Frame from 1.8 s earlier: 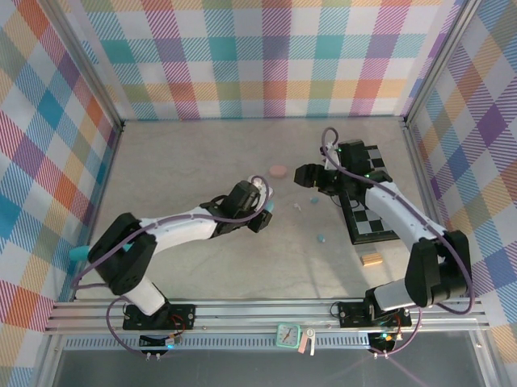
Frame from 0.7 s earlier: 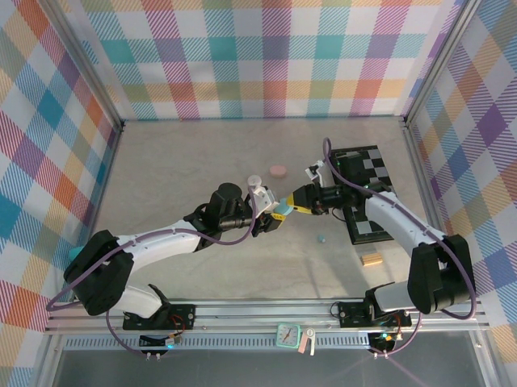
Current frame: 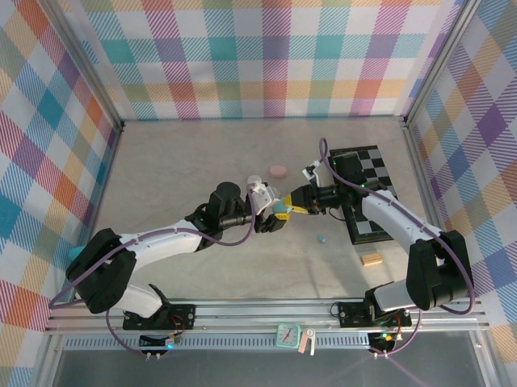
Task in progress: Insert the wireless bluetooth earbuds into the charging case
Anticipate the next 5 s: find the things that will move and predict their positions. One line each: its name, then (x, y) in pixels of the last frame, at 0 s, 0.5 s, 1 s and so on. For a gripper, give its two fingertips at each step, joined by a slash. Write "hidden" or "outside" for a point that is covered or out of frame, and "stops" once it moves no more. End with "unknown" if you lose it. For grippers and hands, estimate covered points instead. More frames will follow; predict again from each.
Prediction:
blue charging case: (282, 206) (281, 185) (281, 173) (281, 173) (281, 176) (279, 184) (278, 191) (276, 193) (275, 191) stops
robot's left gripper: (280, 196)/(288, 214) (271, 179)/(288, 203) (275, 168)/(286, 186) (282, 171)/(288, 182) (283, 173)/(288, 182) (278, 181)/(282, 190) (279, 193)/(280, 202) (278, 193)/(279, 202) (277, 191)/(279, 200) (278, 194)/(279, 203) (274, 193)/(275, 202)
robot's right gripper: (285, 204)/(287, 206) (286, 182)/(287, 185) (287, 171)/(287, 175) (288, 171)/(287, 175) (288, 170)/(287, 178) (290, 167)/(300, 168) (277, 206)/(286, 181) (276, 200)/(288, 177) (277, 192)/(291, 171) (279, 180)/(296, 162) (286, 182)/(302, 163)

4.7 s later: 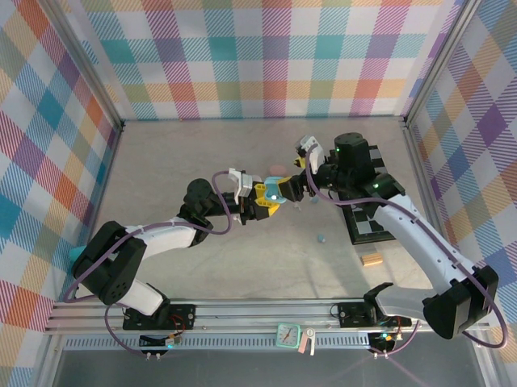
blue charging case: (275, 190) (271, 190) (266, 190) (260, 186) (255, 183) (253, 182) (252, 182) (251, 182) (261, 189) (267, 189) (272, 190)
blue earbud: (322, 239) (322, 239) (322, 239) (322, 239) hidden hidden hidden hidden (295, 211) (289, 203) (286, 199)
robot's left gripper: (278, 194)/(279, 203) (268, 192)/(270, 201) (265, 194)/(268, 203) (258, 188)/(262, 196) (256, 188)/(259, 196) (253, 186)/(257, 194) (253, 185)/(257, 194) (252, 186)/(256, 194) (262, 194)/(266, 202) (268, 193)/(272, 201) (272, 194)/(276, 202)
robot's right gripper: (278, 183)/(294, 164) (306, 174)/(324, 166) (317, 208)/(340, 212) (316, 238)/(332, 235) (317, 238)/(326, 235) (318, 238)/(324, 237) (316, 236)/(321, 235) (310, 220)/(313, 221) (296, 208)/(298, 210) (289, 197)/(290, 200) (287, 193)/(287, 196)

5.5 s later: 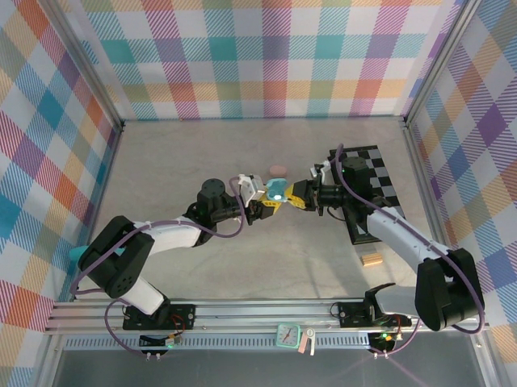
blue charging case: (276, 190) (279, 193) (280, 195) (281, 196) (282, 193) (271, 188) (266, 188) stops
blue earbud: (284, 199) (278, 199) (277, 201) (277, 201) (278, 198) (268, 194) (263, 194) stops
robot's left gripper: (277, 194)/(280, 202) (281, 196)/(285, 205) (283, 199)/(286, 208) (282, 200)/(286, 209) (283, 198)/(286, 206) (268, 190)/(273, 199) (264, 191)/(269, 200) stops
robot's right gripper: (285, 194)/(286, 197) (278, 194)/(279, 196) (278, 194)/(281, 198) (280, 196)/(283, 200) (282, 196)/(288, 201) (307, 194)/(316, 198) (314, 198)/(323, 205) (313, 198)/(318, 204) (311, 193)/(314, 197) (310, 194)/(315, 198) (309, 197)/(313, 200)

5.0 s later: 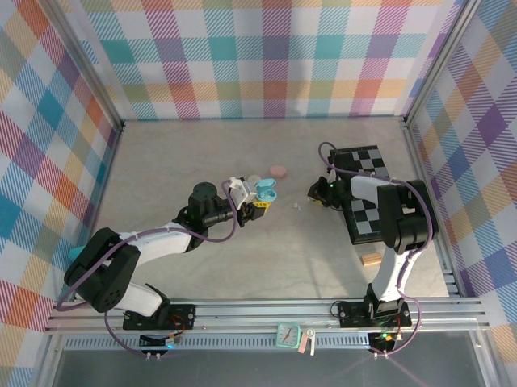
blue charging case: (266, 190) (266, 191) (270, 191) (274, 190) (277, 191) stops
blue earbud: (263, 196) (263, 197) (266, 196) (270, 195) stops
blue earbud: (311, 199) (309, 201) hidden hidden hidden hidden hidden hidden hidden hidden (282, 199)
robot's left gripper: (265, 193)/(269, 202) (265, 194)/(269, 202) (267, 195)/(271, 203) (272, 193)/(277, 201) (277, 196)/(281, 204) stops
robot's right gripper: (309, 197)/(313, 200) (309, 198)/(312, 200) (309, 193)/(313, 194) (297, 195)/(300, 194) (285, 193)/(289, 191) (283, 192)/(287, 190) (285, 195)/(288, 193) (282, 196)/(287, 193) (280, 197)/(286, 193) (280, 196)/(288, 190) (279, 185)/(297, 177)

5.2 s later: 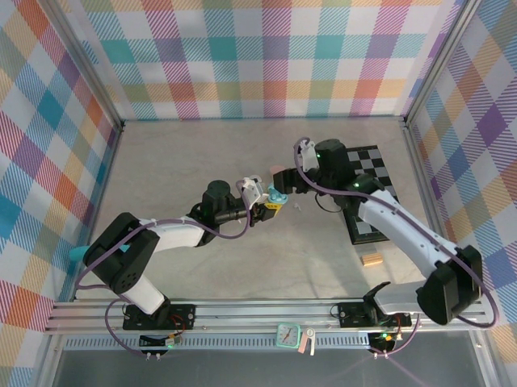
blue charging case: (277, 194) (276, 195) (277, 192) (277, 189) (282, 185) (295, 184) (303, 184) stops
robot's left gripper: (277, 196)/(281, 205) (276, 196)/(280, 204) (277, 190)/(281, 199) (277, 187)/(282, 196) (275, 182)/(284, 201) (263, 186)/(278, 210) (249, 187)/(268, 206) (239, 169)/(264, 180) (241, 176)/(263, 184) (246, 178)/(263, 187) (249, 181)/(260, 187)
robot's right gripper: (275, 178)/(295, 173) (277, 187)/(298, 183) (285, 184)/(294, 193) (280, 183)/(282, 191) (281, 183)/(282, 187) (300, 175)/(303, 178) (304, 177)/(310, 181) (304, 167)/(319, 173) (307, 173)/(323, 178) stops

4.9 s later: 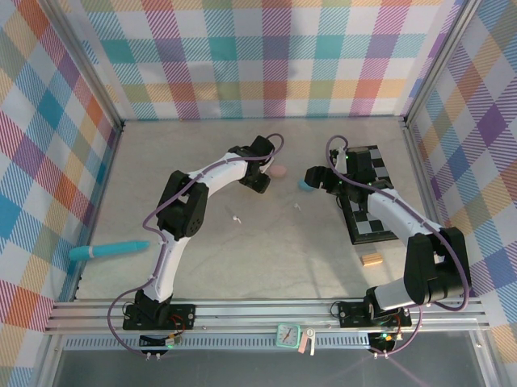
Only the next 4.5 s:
white round charging case: hidden hidden hidden (279, 185) (280, 188) (282, 193) (278, 213) (276, 218) stops
robot's left gripper: (249, 181)/(260, 187) (250, 183)/(260, 188) (270, 183)/(278, 191) (279, 182)/(285, 193) (277, 182)/(285, 197) (274, 192)/(281, 213) (278, 214)/(278, 226) (277, 221)/(276, 230) stops
robot's right gripper: (307, 177)/(323, 182) (304, 175)/(319, 179) (295, 177)/(307, 180) (280, 188)/(288, 190) (281, 189)/(284, 190) (284, 197)/(286, 195) (282, 221)/(283, 218) (280, 222)/(281, 219) (279, 225)/(280, 222) (279, 223)/(281, 217)

